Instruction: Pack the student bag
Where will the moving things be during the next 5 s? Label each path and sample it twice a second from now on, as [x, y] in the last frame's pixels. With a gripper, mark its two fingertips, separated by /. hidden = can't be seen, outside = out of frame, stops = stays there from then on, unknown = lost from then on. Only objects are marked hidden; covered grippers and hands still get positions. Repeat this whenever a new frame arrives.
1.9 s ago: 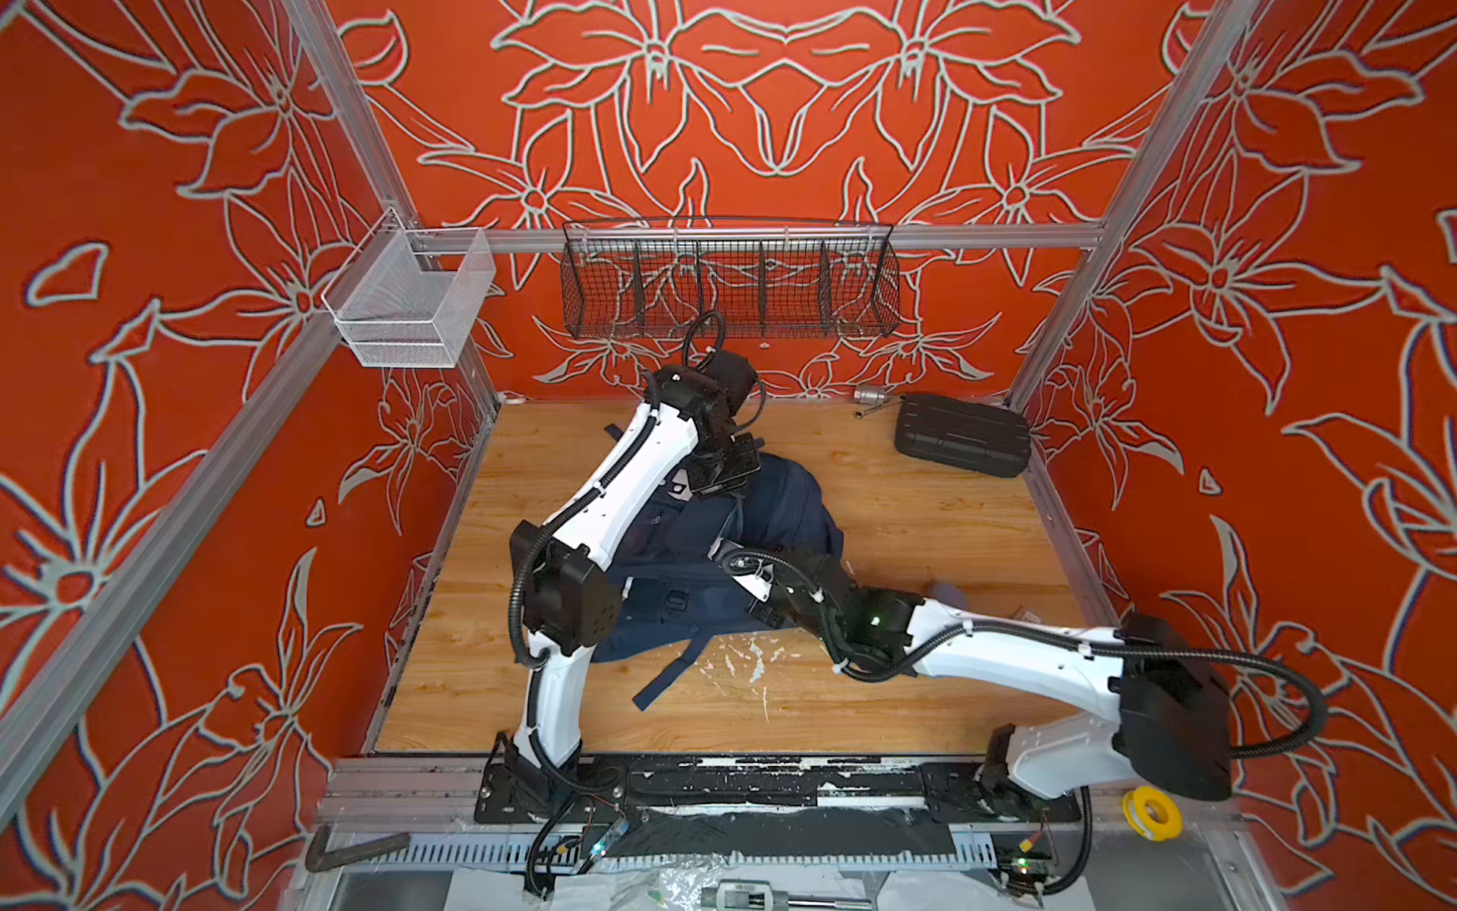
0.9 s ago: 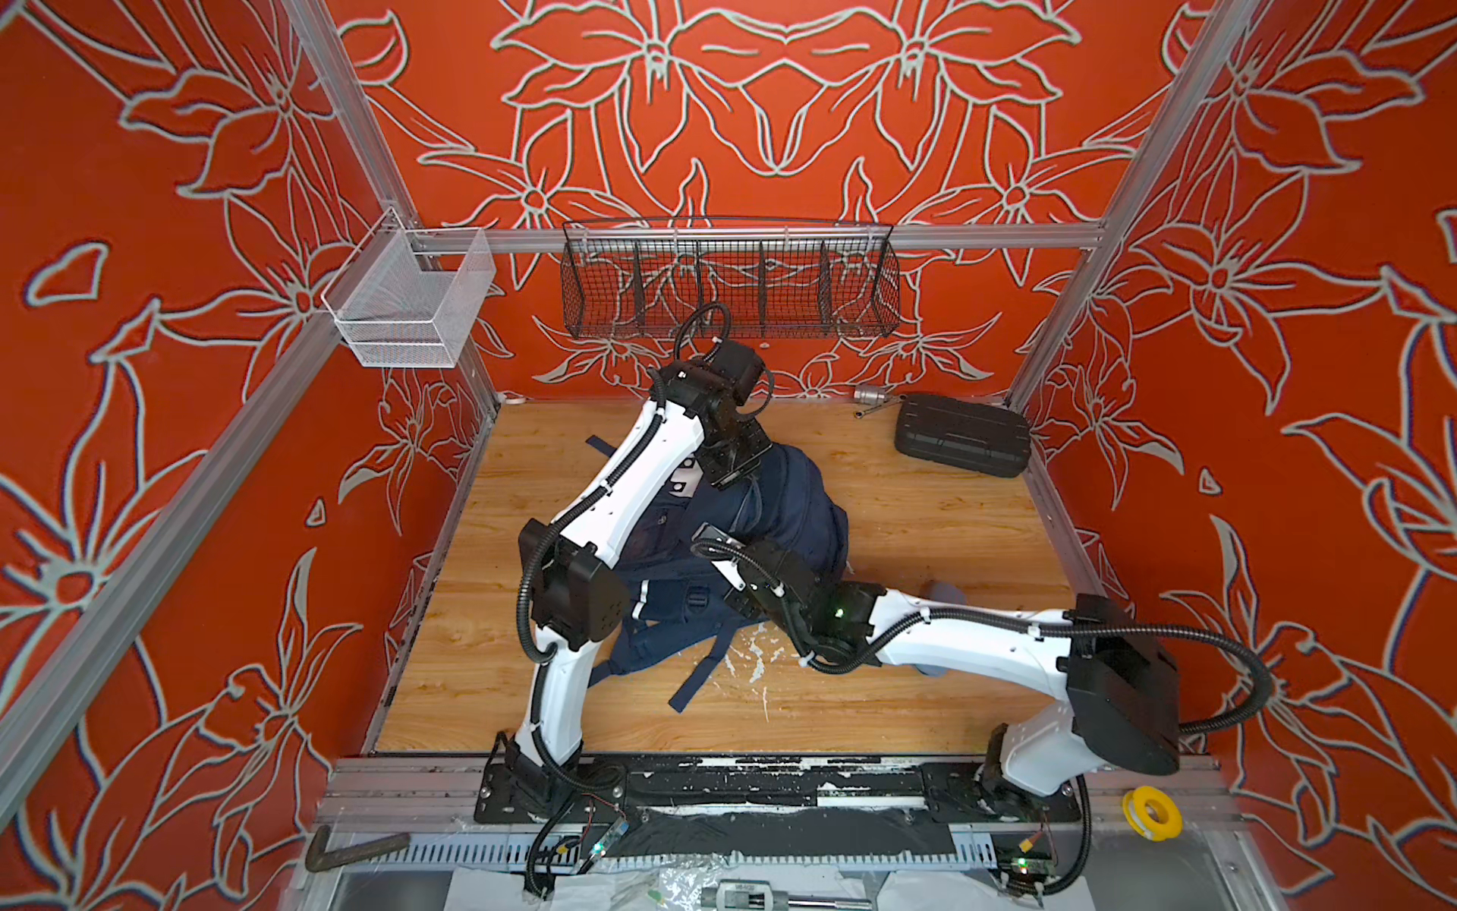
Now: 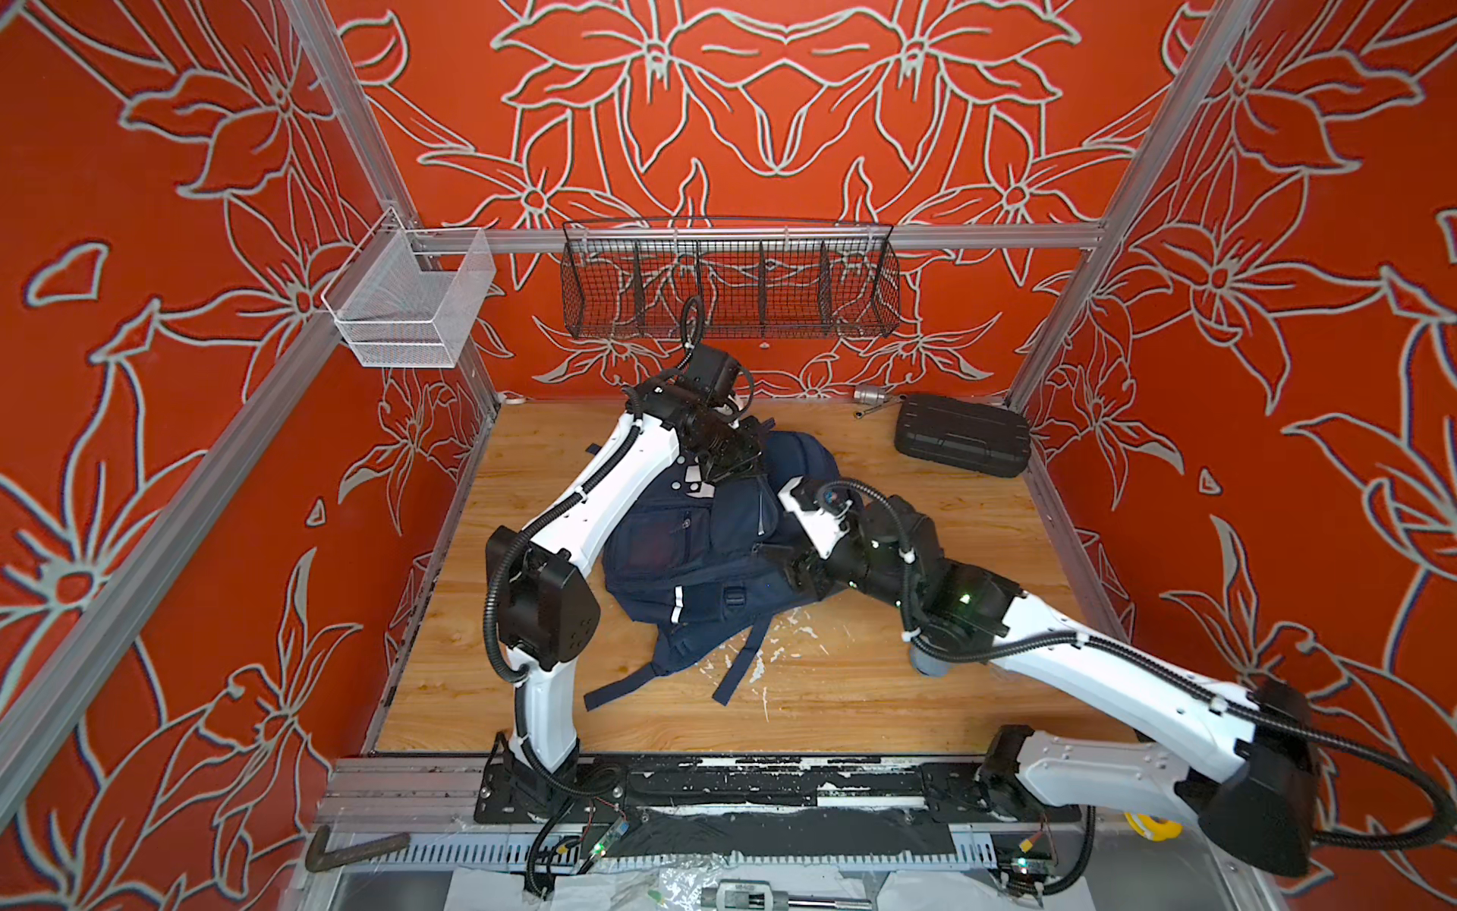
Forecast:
light blue pouch: [933, 629] [933, 629] [933, 629] [933, 629] [919, 539] [822, 491] [792, 487] [779, 494] hidden hidden hidden
left gripper: [749, 476]/[758, 469] [749, 476]/[758, 469] [749, 480]/[758, 473] [756, 486]/[765, 479] [764, 493]/[773, 486] [765, 494]/[774, 487] [763, 494]/[772, 487] [751, 494]/[760, 487] [763, 499]/[772, 492] [782, 506]/[797, 496] [785, 489]/[798, 473]
right gripper: [767, 560]/[776, 544] [883, 598]/[909, 603] [913, 631]/[948, 646] [915, 634]/[948, 650] [897, 557]/[929, 569] [809, 507]/[833, 518] [782, 502]/[800, 514] [769, 499]/[785, 512] [804, 503]/[815, 526] [908, 543]/[928, 558] [965, 581]/[1000, 611]

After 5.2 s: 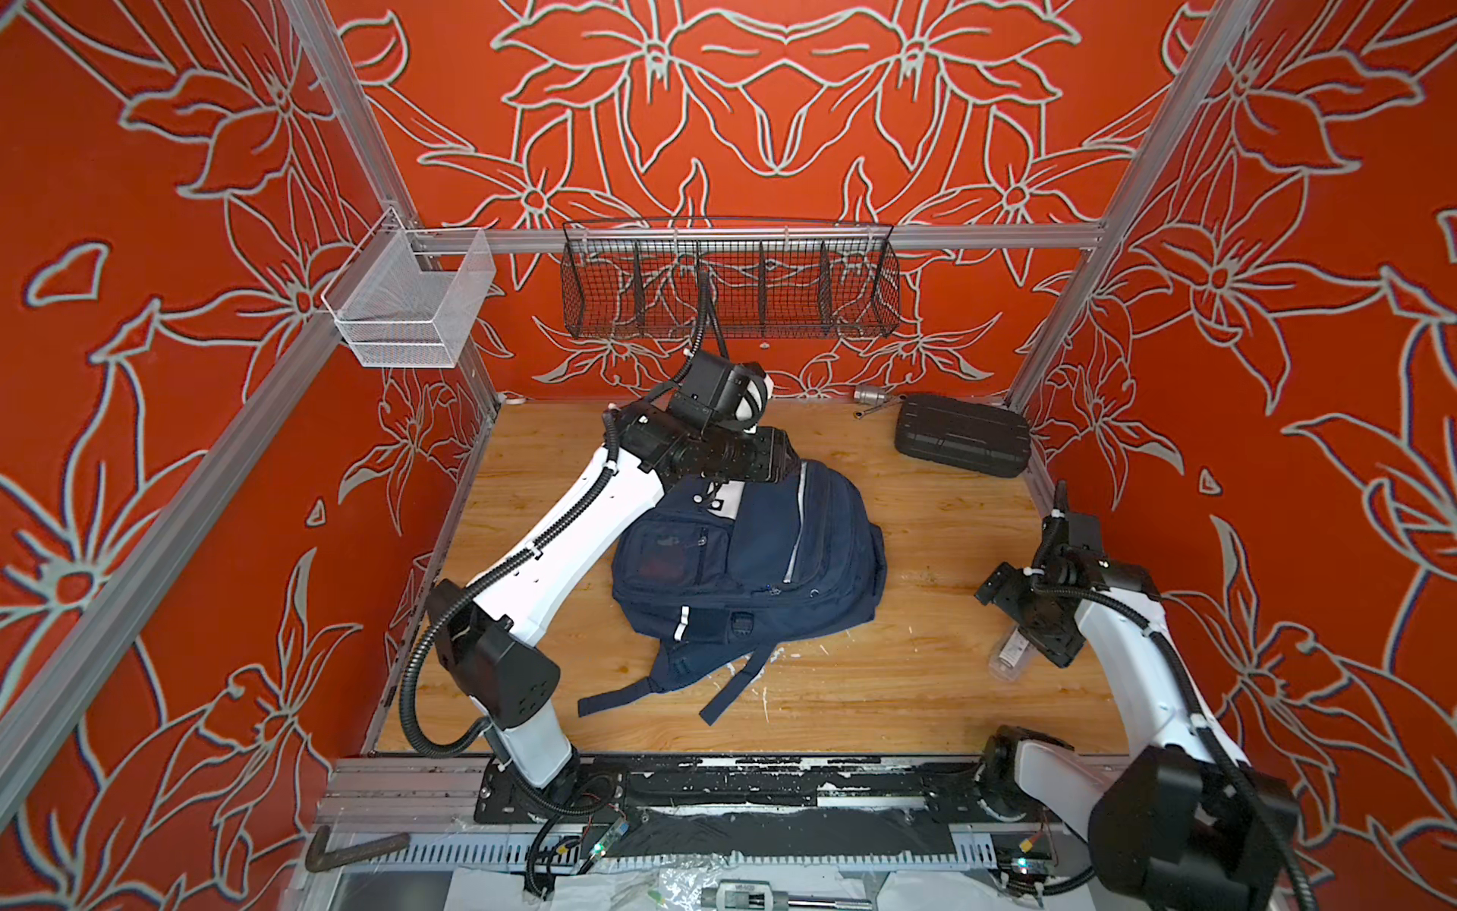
navy blue backpack: [744, 556] [744, 556] [744, 556] [744, 556] [744, 556] [744, 556] [742, 559] [739, 562] [738, 565] [746, 568] [781, 580]
small clear plastic case: [1018, 642] [1018, 642] [1016, 641] [1007, 624] [992, 573] [952, 540] [898, 532] [844, 524] [801, 517] hidden [836, 537]
left gripper: [783, 478]/[795, 460] [747, 478]/[756, 455] [741, 474]/[750, 452] [756, 489]/[767, 469] [801, 535]/[818, 528] [824, 551]/[842, 551] [803, 542]/[819, 541] [782, 532]/[795, 530] [765, 524]/[776, 522] [773, 526]/[784, 523] [801, 530]/[812, 526]
right gripper: [981, 597]/[1022, 635] [974, 619]/[1022, 667] [978, 627]/[1019, 665] [984, 623]/[1012, 645] [967, 583]/[991, 601] [926, 557]/[948, 570] [876, 550]/[897, 563] [827, 543]/[845, 555] [787, 537]/[802, 548] [792, 534]/[805, 549] [831, 537]/[840, 558]

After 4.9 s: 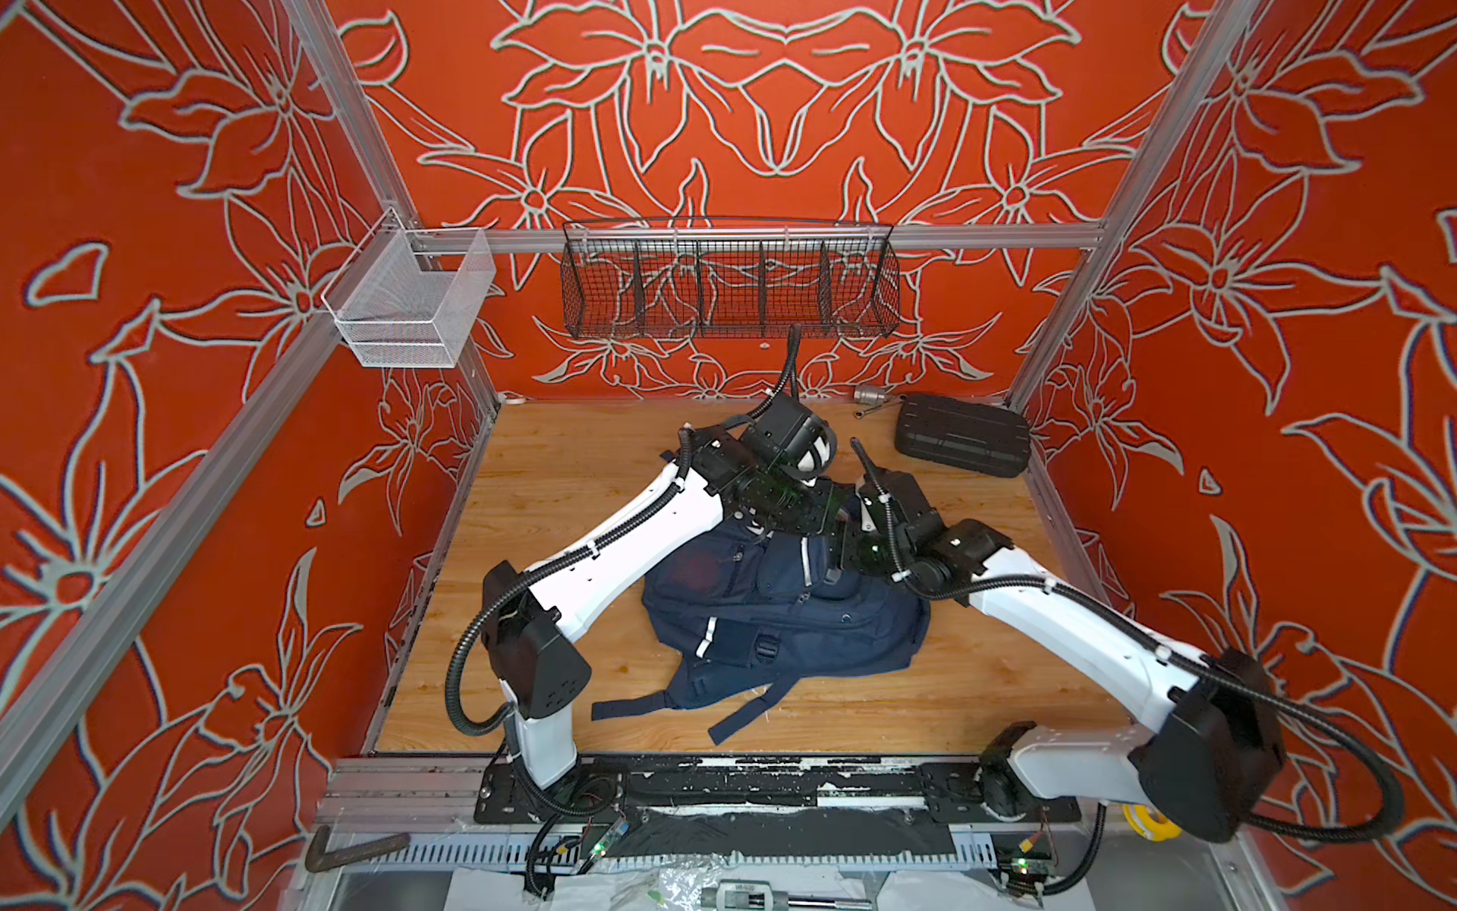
navy blue backpack: [781, 583] [781, 570] [772, 556] [769, 553] [769, 551] [769, 549] [769, 544] [765, 537] [768, 544] [765, 552] [764, 559]
left gripper: [804, 533]/[815, 528] [790, 520]/[802, 515] [775, 504]/[792, 500] [787, 511]/[806, 495] [786, 541]/[796, 525] [785, 572]/[785, 556] [792, 583]/[792, 567] [813, 583]/[813, 567] [801, 555]/[808, 544] [802, 543]/[811, 534] [805, 543]/[814, 534]
right gripper: [829, 540]/[838, 560] [838, 525]/[847, 549] [860, 494]/[871, 517] [870, 496]/[881, 517] [865, 514]/[874, 527] [861, 531]/[867, 537] [854, 517]/[861, 524] [847, 506]/[854, 512] [853, 462]/[863, 475] [856, 512]/[866, 530] [848, 563]/[857, 574]

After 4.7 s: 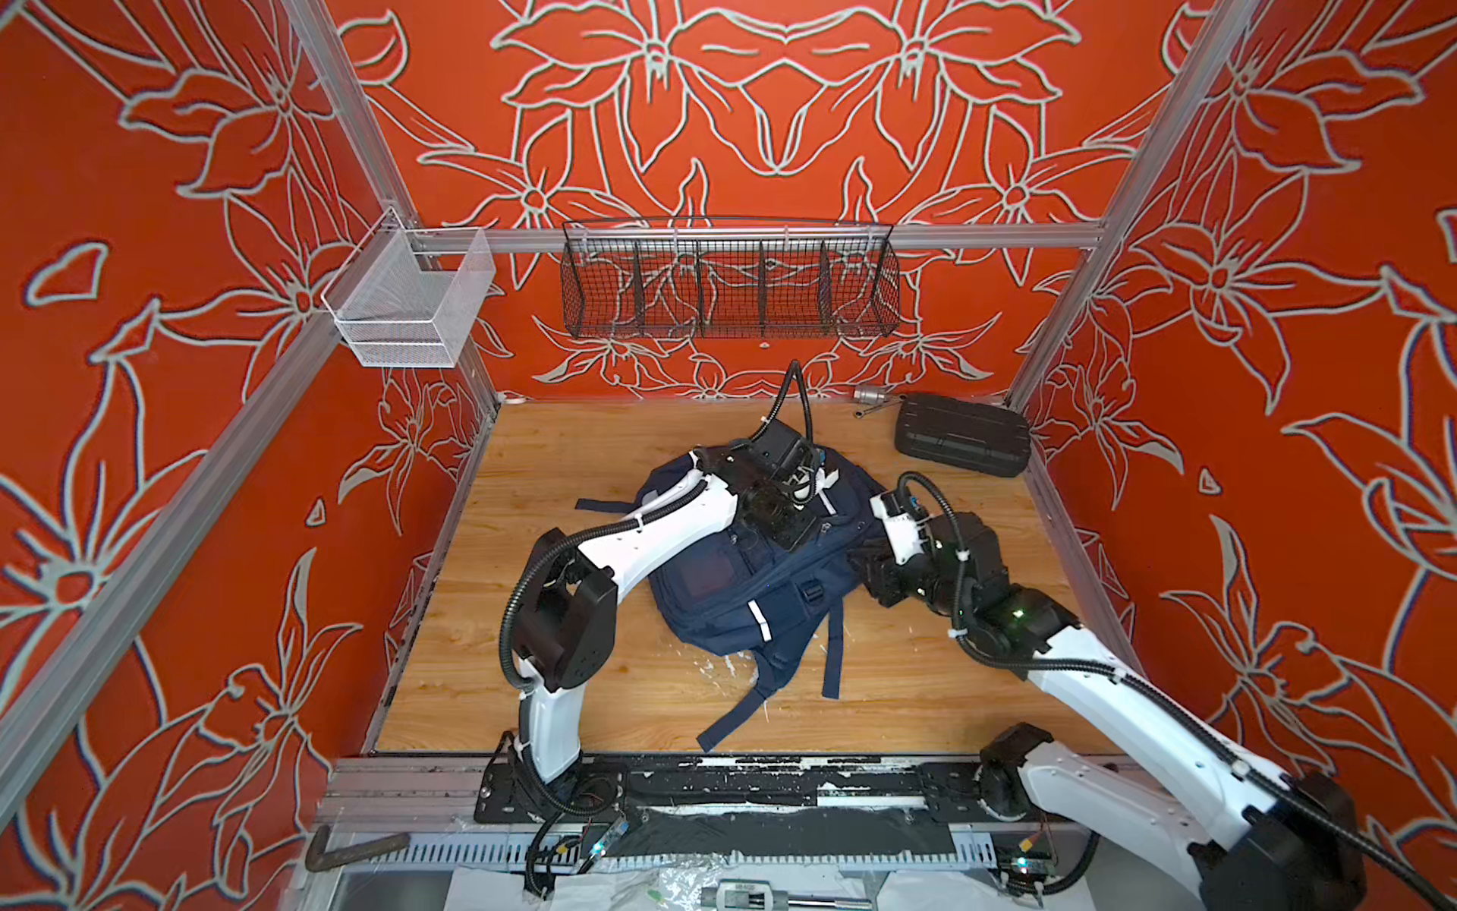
navy blue backpack: [763, 556] [765, 561] [767, 565] [767, 565] [767, 565] [767, 566] [767, 567] [769, 570] [774, 575] [781, 578] [785, 581]

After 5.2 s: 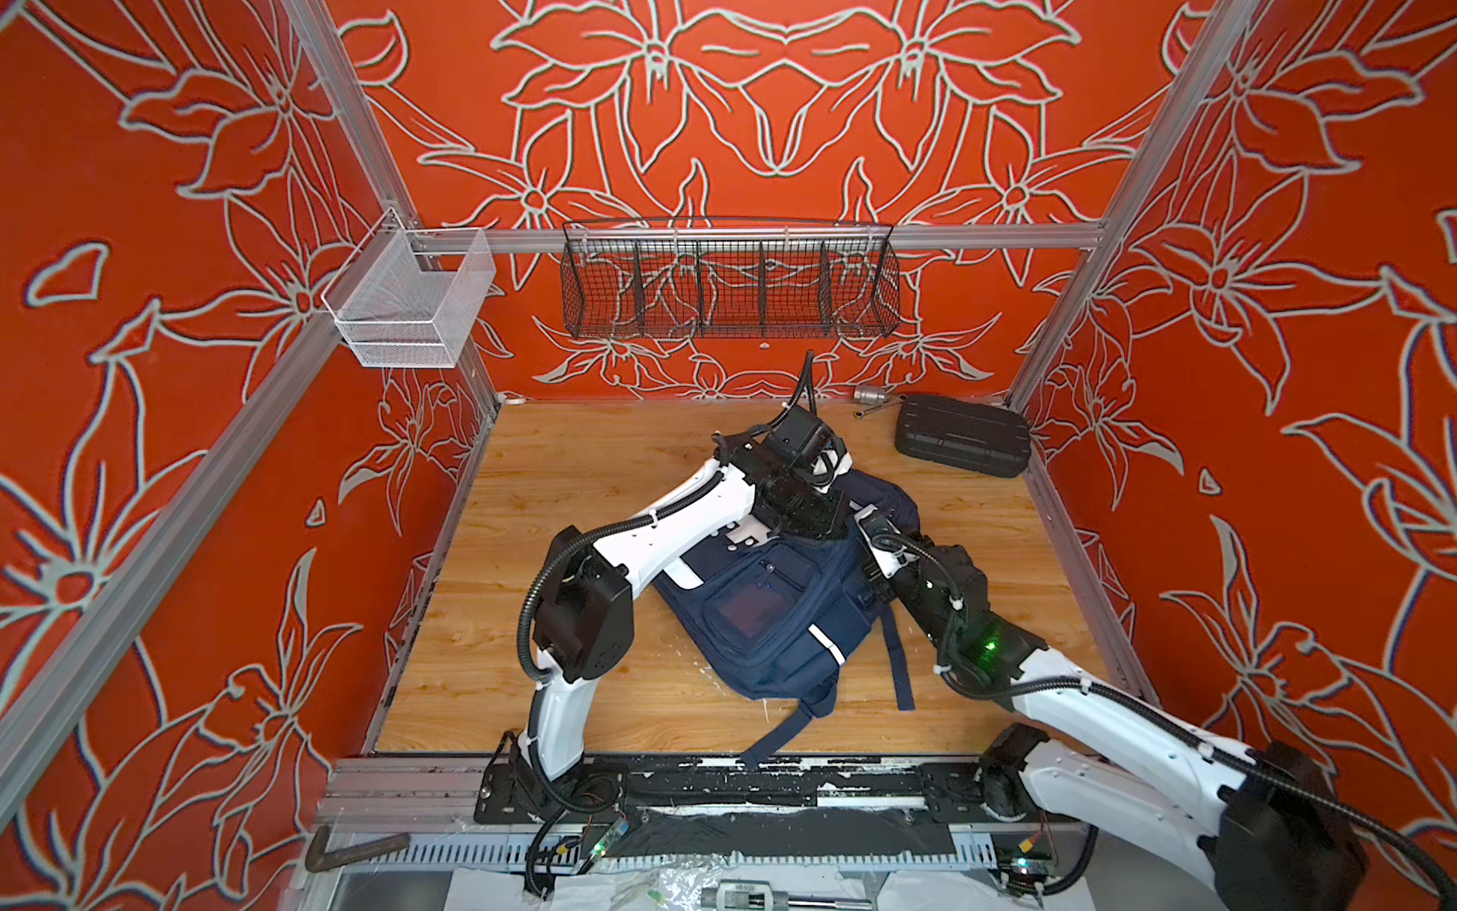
navy blue backpack: [785, 581] [784, 581] [782, 582] [776, 585] [767, 587] [759, 588] [753, 587] [752, 585] [760, 585] stops
left gripper: [833, 537]/[842, 528] [835, 534]/[844, 525] [834, 538]/[843, 529] [830, 545]/[839, 536] [824, 550]/[833, 541] [816, 551]/[825, 542] [810, 551]/[819, 542] [807, 550]/[816, 541] [813, 540]/[822, 531] [821, 537]/[830, 528] [826, 536]/[835, 527]

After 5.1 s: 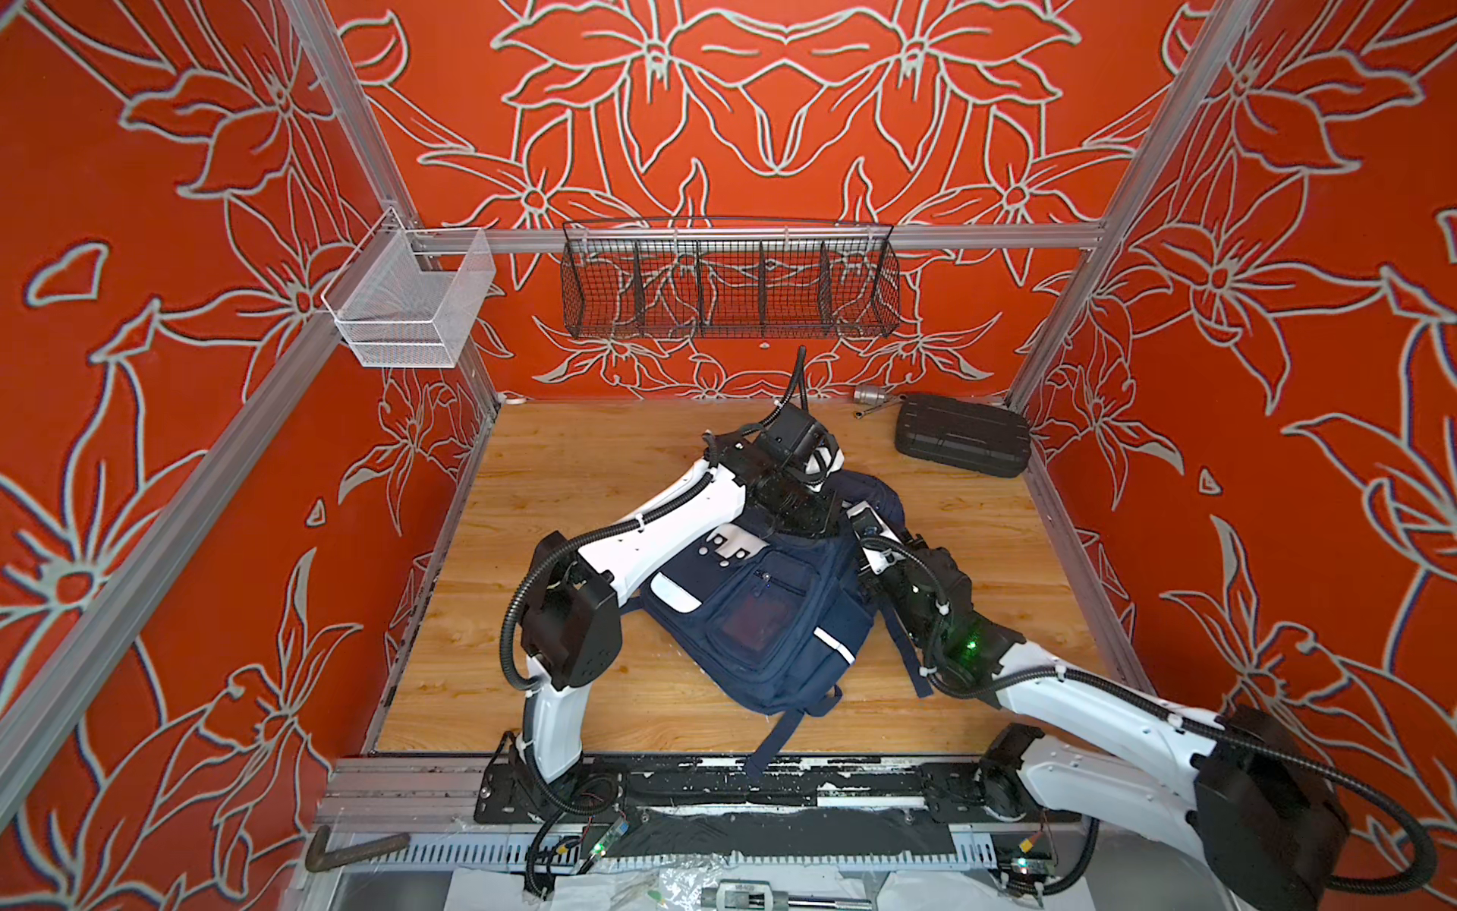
navy blue backpack: [767, 588] [767, 588] [767, 589] [764, 592] [757, 594] [754, 594] [748, 598] [742, 599] [736, 599] [734, 578] [738, 553]
left gripper: [826, 535]/[835, 526] [827, 539]/[837, 529] [829, 542]/[838, 533] [824, 548]/[834, 539] [817, 553]/[826, 544] [813, 553]/[822, 544] [809, 557]/[818, 548] [800, 558]/[809, 549] [791, 558]/[800, 549] [766, 563]/[775, 554] [748, 551]/[757, 542]
right gripper: [854, 560]/[863, 551] [858, 561]/[868, 552] [868, 558]/[876, 550] [872, 558]/[879, 551] [855, 564]/[862, 557] [852, 561]/[859, 554] [844, 554]/[850, 548] [840, 551]/[847, 545] [838, 549]/[845, 542] [822, 558]/[829, 551] [822, 547]/[829, 540]

